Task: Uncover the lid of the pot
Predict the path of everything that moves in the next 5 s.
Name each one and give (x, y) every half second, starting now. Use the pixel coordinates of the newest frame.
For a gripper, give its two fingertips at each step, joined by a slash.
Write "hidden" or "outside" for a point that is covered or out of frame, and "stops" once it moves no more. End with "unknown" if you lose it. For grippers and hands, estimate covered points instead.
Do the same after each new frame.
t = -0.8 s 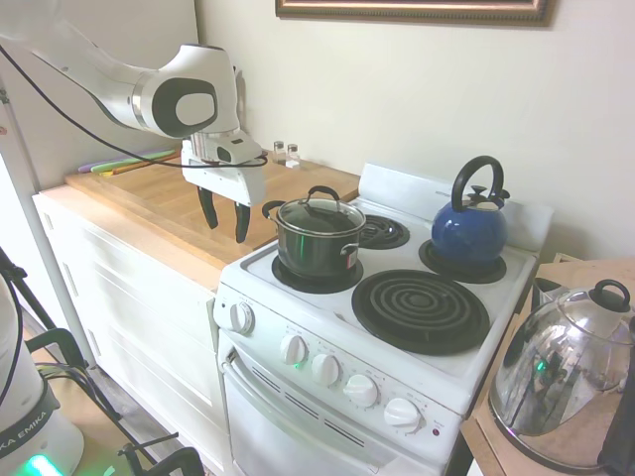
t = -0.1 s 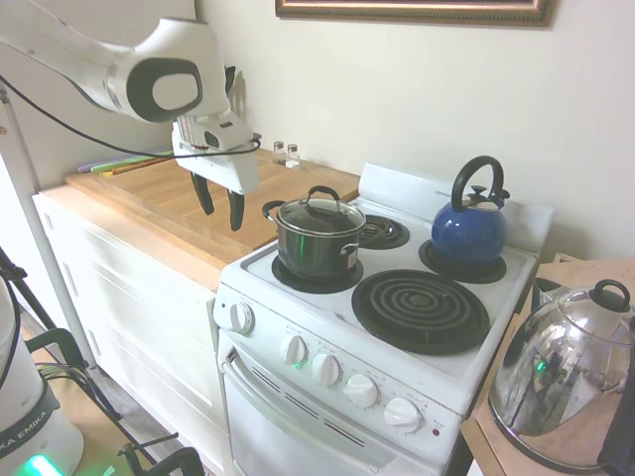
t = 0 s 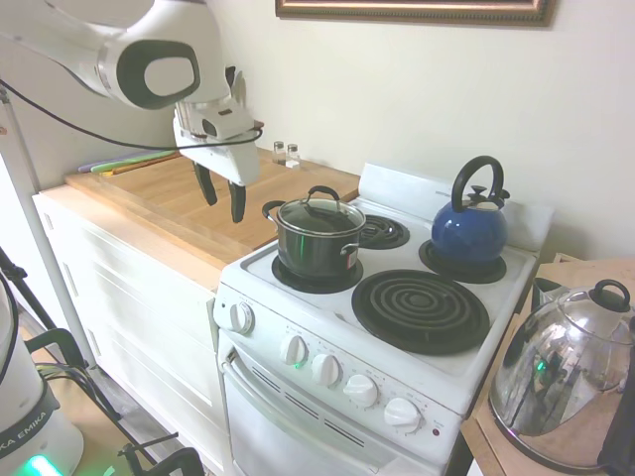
glass lid with black handle: (321, 213) (321, 213) (321, 213) (321, 213) (321, 213) (322, 213) (324, 210) (326, 208) (307, 184) (241, 146) (219, 160)
gripper: (238, 217)/(214, 201) (269, 176)/(255, 160) (305, 191)/(300, 176) (318, 199)/(314, 182) (317, 199)/(315, 187) (319, 194)/(318, 190) (323, 191)/(322, 191) (318, 191)/(318, 191) (300, 159)/(300, 159) (239, 117)/(239, 117) (202, 131)/(202, 131)

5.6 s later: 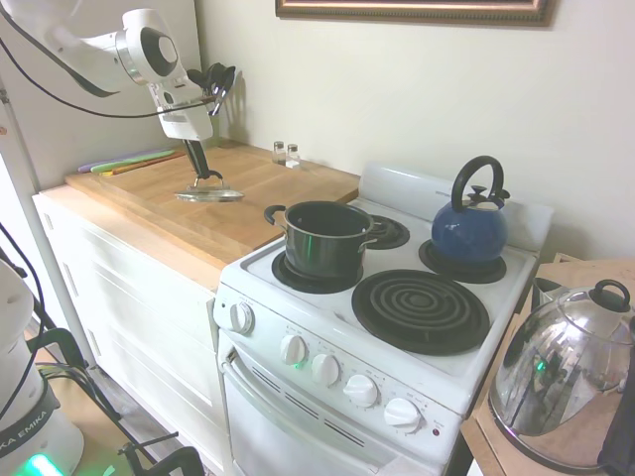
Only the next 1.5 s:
glass lid with black handle: (209, 192) (216, 204) (221, 205) (221, 204)
gripper: (203, 172)/(203, 172) (208, 185)/(208, 185) (213, 188)/(213, 188) (215, 184)/(212, 183)

